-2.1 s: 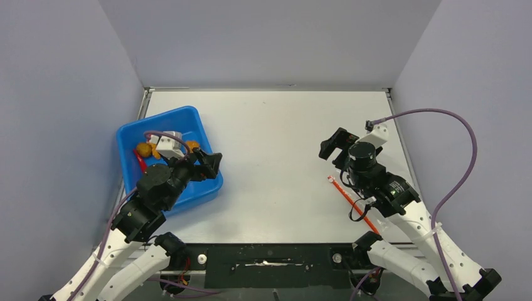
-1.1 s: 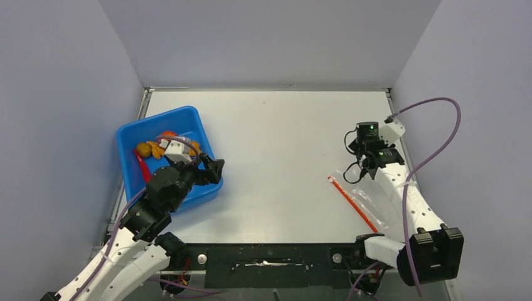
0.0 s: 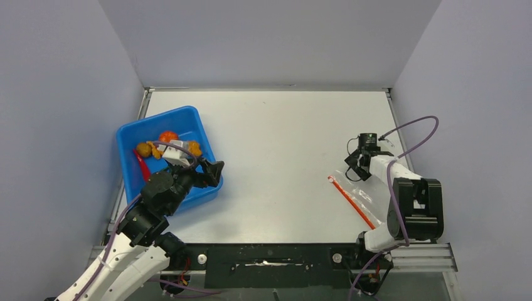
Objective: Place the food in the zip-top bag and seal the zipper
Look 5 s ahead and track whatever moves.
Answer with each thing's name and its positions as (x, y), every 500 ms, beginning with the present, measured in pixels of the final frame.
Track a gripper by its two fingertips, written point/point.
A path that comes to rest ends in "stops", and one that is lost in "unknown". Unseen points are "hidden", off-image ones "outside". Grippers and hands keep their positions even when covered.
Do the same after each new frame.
clear zip-top bag with orange zipper: (373, 190) (373, 187) (369, 182) (346, 164) (308, 154) (288, 149) stops
robot's left gripper: (201, 158)/(223, 161) (200, 158)/(222, 162) (208, 159)/(228, 166) (237, 156)/(250, 170) (253, 156)/(263, 174) (260, 164)/(268, 180) (266, 166)/(274, 178) stops
robot's right gripper: (351, 165)/(360, 174) (354, 165)/(356, 167) (347, 161)/(348, 161) (329, 146)/(330, 146) (298, 137)/(299, 138) (285, 129)/(285, 130) stops

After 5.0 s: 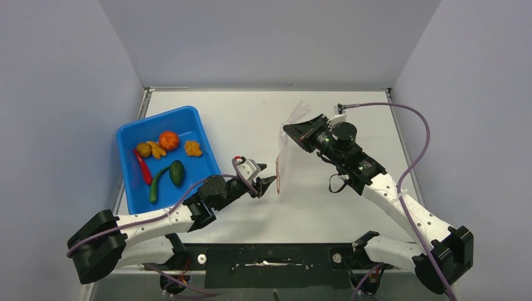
clear zip-top bag with orange zipper: (288, 147) (286, 147) (285, 147) (284, 153) (277, 160) (265, 164) (263, 164) (263, 164) (263, 162) (265, 160) (276, 148)
robot's left gripper: (267, 165)/(276, 176) (269, 172)/(276, 180) (267, 169)/(273, 176) (270, 168)/(271, 169) (268, 164)/(269, 165) (270, 165)/(271, 166) (263, 168)/(264, 168) (265, 160)/(266, 160) (264, 162)/(265, 162) (265, 162)/(266, 162) (261, 158)/(262, 158)
robot's right gripper: (284, 127)/(285, 128) (283, 128)/(284, 129) (283, 127)/(283, 128) (282, 129)/(282, 130) (296, 133)/(309, 143) (301, 145)/(316, 146) (275, 170)/(285, 167) (264, 166)/(277, 161) (277, 161)/(283, 159) (265, 153)/(273, 150) (287, 140)/(289, 139)

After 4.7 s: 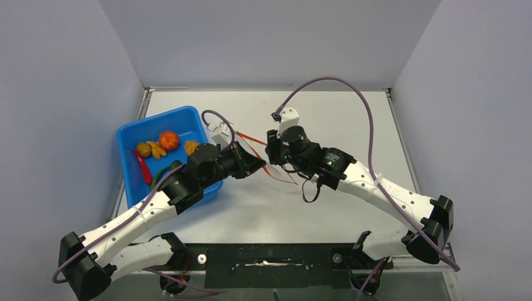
clear zip-top bag with orange zipper: (266, 159) (281, 142) (290, 149) (294, 148) (284, 142) (282, 142) (278, 143) (277, 143) (279, 145) (286, 146) (308, 146)
robot's left gripper: (264, 162)/(265, 162) (263, 150)/(264, 150) (263, 158)/(266, 157) (259, 147)/(270, 146) (259, 138)/(272, 137) (264, 140)/(276, 140) (263, 136)/(275, 135) (266, 139)/(268, 139) (259, 142)/(260, 142) (248, 143)/(260, 143) (234, 142)/(250, 143)
robot's right gripper: (267, 149)/(273, 147) (301, 132)/(303, 132) (309, 138)/(310, 138) (294, 145)/(296, 145) (285, 140)/(287, 141) (282, 139)/(284, 139) (278, 139)/(279, 139) (286, 139)/(288, 139) (305, 134)/(307, 134) (295, 139)/(296, 139) (328, 136)/(330, 136)

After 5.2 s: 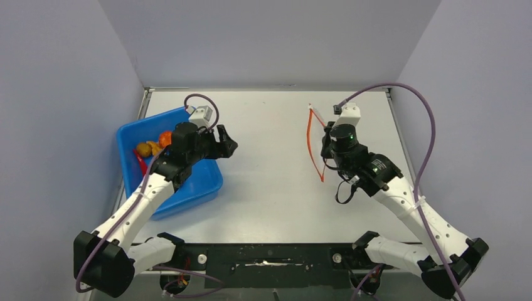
clear zip-top bag with orange zipper: (322, 146) (306, 157) (300, 161) (300, 162) (299, 163) (297, 165) (286, 163) (284, 161) (280, 156) (275, 157) (273, 155)
dark green avocado: hidden (177, 173) (177, 173) (177, 172) (177, 171) (171, 161) (185, 148) (211, 142) (233, 141) (260, 150) (263, 152)
robot's left gripper: (219, 144)/(236, 144) (174, 157)/(196, 151) (165, 172)/(184, 164) (168, 176)/(184, 169) (169, 172)/(182, 167) (163, 159)/(176, 152) (177, 148)/(191, 143) (207, 140)/(218, 138) (230, 139)/(236, 137) (259, 149)/(264, 147) (261, 151)/(267, 148)
robot's right gripper: (324, 140)/(325, 140) (300, 156)/(301, 156) (299, 151)/(301, 151) (298, 156)/(299, 156) (297, 156)/(298, 156) (293, 158)/(295, 158) (282, 157)/(283, 157) (281, 154)/(282, 155) (276, 149)/(277, 149) (272, 150)/(273, 150) (272, 147)/(274, 147)

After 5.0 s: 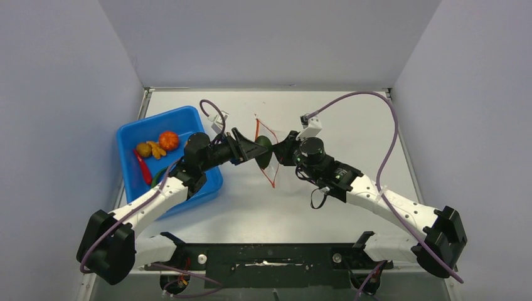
clear zip-top bag with orange zipper: (273, 155) (269, 157) (269, 157) (269, 157) (269, 157) (270, 157) (278, 155) (297, 154) (292, 159) stops
dark green avocado: (263, 152) (260, 156) (261, 157) (265, 161) (269, 166) (274, 171) (282, 172) (310, 175) (304, 176) stops
robot's left gripper: (261, 151)/(267, 149) (257, 157)/(265, 154) (256, 155)/(266, 152) (253, 154)/(265, 151) (241, 149)/(255, 147) (246, 152)/(251, 152) (257, 145)/(258, 144) (274, 142)/(275, 142) (257, 150)/(269, 149) (225, 143)/(242, 143) (188, 149)/(209, 143)
robot's right gripper: (272, 147)/(274, 147) (268, 148)/(269, 148) (268, 148)/(270, 148) (269, 149)/(271, 149) (271, 148)/(272, 148) (271, 148)/(272, 148) (300, 142)/(301, 142) (311, 148)/(312, 149) (299, 155)/(300, 155) stops

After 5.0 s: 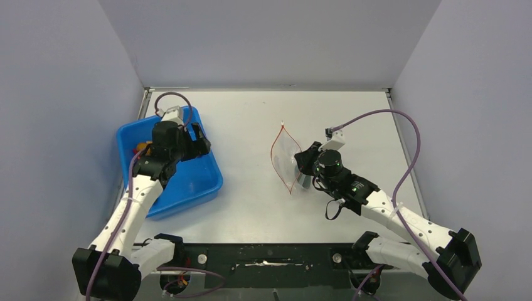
clear zip-top bag with orange zipper: (292, 161) (293, 160) (293, 161) (293, 160) (294, 160) (295, 161) (298, 161) (299, 161) (300, 162) stops
red chili pepper: (144, 168) (144, 168) hidden hidden (144, 168) (144, 168) (144, 168) (145, 167) (149, 164) (147, 160) (145, 155)
robot's left gripper: (188, 148)/(209, 143) (173, 165)/(191, 154) (157, 169)/(173, 155) (146, 172)/(163, 158) (136, 168)/(150, 159) (137, 168)/(149, 161) (139, 175)/(150, 168) (144, 174)/(154, 167) (149, 172)/(155, 168) (144, 165)/(150, 160) (147, 155)/(153, 150)

